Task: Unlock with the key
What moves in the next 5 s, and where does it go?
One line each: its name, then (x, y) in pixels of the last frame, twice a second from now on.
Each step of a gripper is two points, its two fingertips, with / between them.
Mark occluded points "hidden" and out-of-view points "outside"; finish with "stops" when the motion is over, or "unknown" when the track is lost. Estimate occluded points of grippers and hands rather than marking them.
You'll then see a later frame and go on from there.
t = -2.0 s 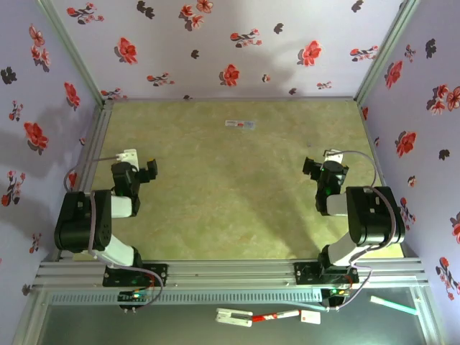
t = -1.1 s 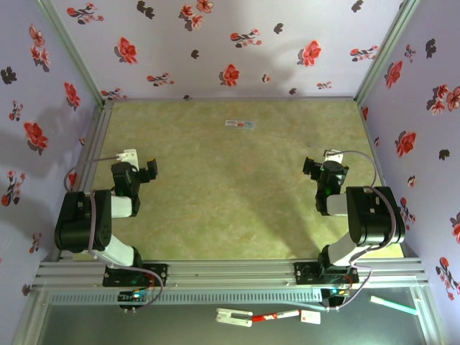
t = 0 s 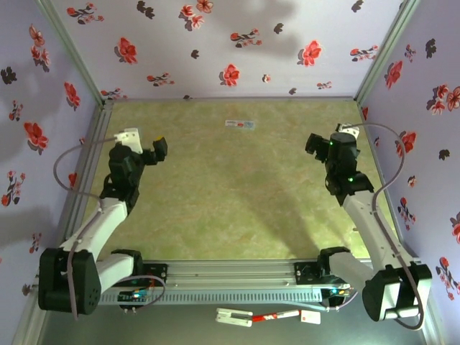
small metal key: (360, 229) (360, 229) (360, 229) (360, 229) hidden hidden hidden hidden (295, 160) hidden hidden
robot's left gripper: (134, 139)/(160, 137) (184, 158)/(203, 155) (198, 167)/(216, 163) (202, 171)/(219, 166) (204, 170)/(220, 165) (204, 170)/(220, 165) (205, 172)/(221, 167) (210, 168)/(224, 162) (235, 164)/(242, 150) (238, 170)/(238, 151) (238, 166)/(234, 147)
robot's right gripper: (317, 138)/(343, 148) (350, 187)/(370, 206) (363, 217)/(372, 233) (363, 221)/(370, 232) (361, 225)/(366, 234) (363, 228)/(365, 230) (360, 226)/(360, 226) (340, 196)/(340, 196) (284, 153)/(284, 153) (243, 149)/(243, 149) (230, 159)/(230, 159)

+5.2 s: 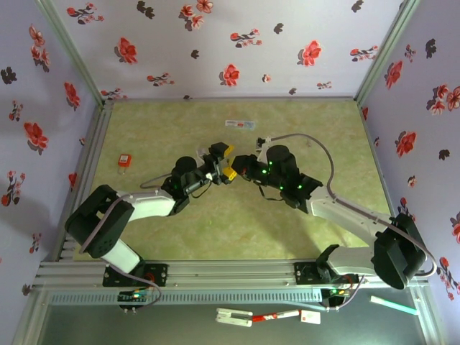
robot's left gripper: (237, 165)/(234, 147) (232, 159)/(230, 147) (226, 160)/(225, 148) (198, 173)/(207, 158) (183, 182)/(196, 168) (181, 184)/(193, 170) (180, 185)/(192, 170) stops
robot's right gripper: (230, 162)/(230, 162) (232, 164)/(232, 164) (240, 167)/(243, 169) (239, 193)/(252, 192) (239, 196)/(249, 193) (242, 195)/(250, 192) (243, 194)/(248, 193) (247, 191)/(249, 190) (242, 189)/(251, 188) (241, 191)/(249, 190) (246, 192)/(249, 192)

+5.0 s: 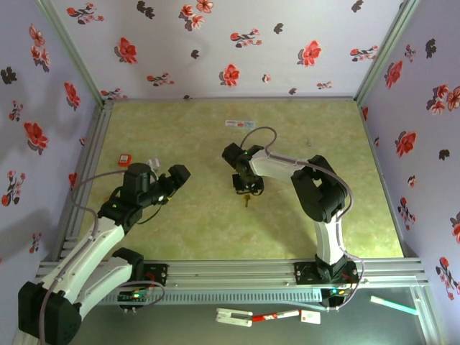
small metal key: (247, 201) hidden hidden hidden hidden (230, 169) (228, 169) (229, 179) (233, 202) (237, 224) (239, 234)
robot's left gripper: (177, 186)/(189, 172) (176, 187)/(189, 172) (202, 179)/(209, 162) (234, 176)/(231, 154) (236, 169)/(230, 151) (230, 165)/(226, 155) (228, 161)/(227, 159) (224, 158)/(224, 158) (224, 152)/(224, 152) (199, 172)/(203, 161) (178, 186)/(190, 175)
robot's right gripper: (245, 192)/(249, 192) (249, 193)/(249, 193) (243, 159)/(243, 159) (240, 158)/(240, 158) (230, 162)/(230, 162) (229, 164)/(229, 164) (228, 165)/(228, 165) (235, 163)/(235, 163) (229, 161)/(239, 163) (242, 175)/(255, 179) (242, 233)/(255, 236)

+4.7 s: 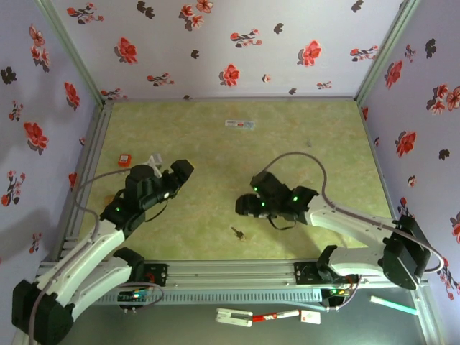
robot's left gripper: (185, 178)/(193, 165) (177, 188)/(190, 177) (176, 193)/(188, 182) (177, 197)/(189, 187) (180, 196)/(192, 186) (199, 204)/(205, 189) (218, 212)/(220, 191) (226, 212)/(226, 190) (228, 202)/(227, 188) (225, 198)/(224, 190) (224, 192)/(224, 192)
robot's right gripper: (240, 207)/(254, 209) (240, 234)/(251, 237) (236, 236)/(245, 239) (241, 238)/(244, 238) (246, 237)/(246, 237) (247, 226)/(247, 226) (232, 211)/(232, 211) (224, 206)/(224, 206) (217, 206)/(217, 206) (221, 206)/(221, 206) (225, 208)/(225, 208)

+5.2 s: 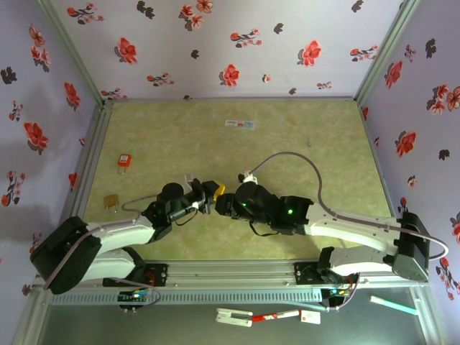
small metal key: hidden (214, 182) (213, 181) (213, 182) (213, 182) (219, 185) (233, 192) (243, 194) (247, 191) stops
robot's left gripper: (224, 185)/(224, 185) (216, 165)/(216, 165) (216, 166)/(216, 166) (215, 166)/(215, 166) (213, 164)/(213, 164) (194, 174)/(200, 160) (131, 171)/(153, 154) (116, 165)/(137, 159) (114, 164)/(131, 160) (119, 162)/(132, 160) (121, 161)/(133, 158)
robot's right gripper: (219, 202)/(230, 204) (220, 182)/(228, 189) (214, 182)/(218, 187) (214, 182)/(215, 184) (214, 180)/(214, 181) (222, 184)/(222, 185) (239, 195)/(239, 195) (248, 194)/(249, 194) (249, 192)/(250, 193) (247, 192)/(247, 192) (249, 195)/(250, 195)

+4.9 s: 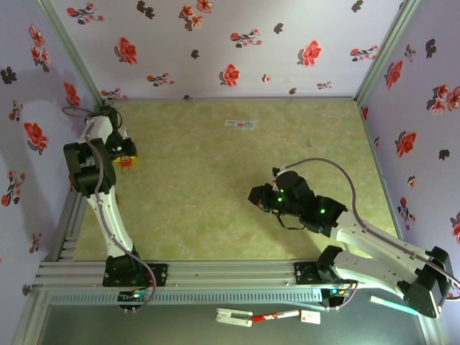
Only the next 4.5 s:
small metal key: (247, 193) (250, 192) (262, 185) (270, 176) (258, 181) (250, 188) (249, 187) (249, 188) hidden hidden
red padlock: (126, 163) (127, 164) (140, 163) (178, 151) hidden hidden hidden hidden hidden hidden
robot's left gripper: (122, 160)/(132, 158) (123, 161)/(131, 159) (133, 161)/(141, 159) (193, 146)/(199, 153) (231, 174)/(230, 185) (237, 179)/(236, 190) (241, 181)/(240, 192) (241, 182)/(240, 194) (241, 188)/(240, 199) (246, 190)/(245, 200)
robot's right gripper: (249, 195)/(249, 195) (250, 195)/(251, 195) (264, 188)/(264, 188) (273, 176)/(274, 176) (260, 184)/(260, 184) (255, 189)/(255, 189) (253, 187)/(253, 187) (252, 189)/(253, 189) (250, 193)/(251, 193) (249, 193)/(249, 194)

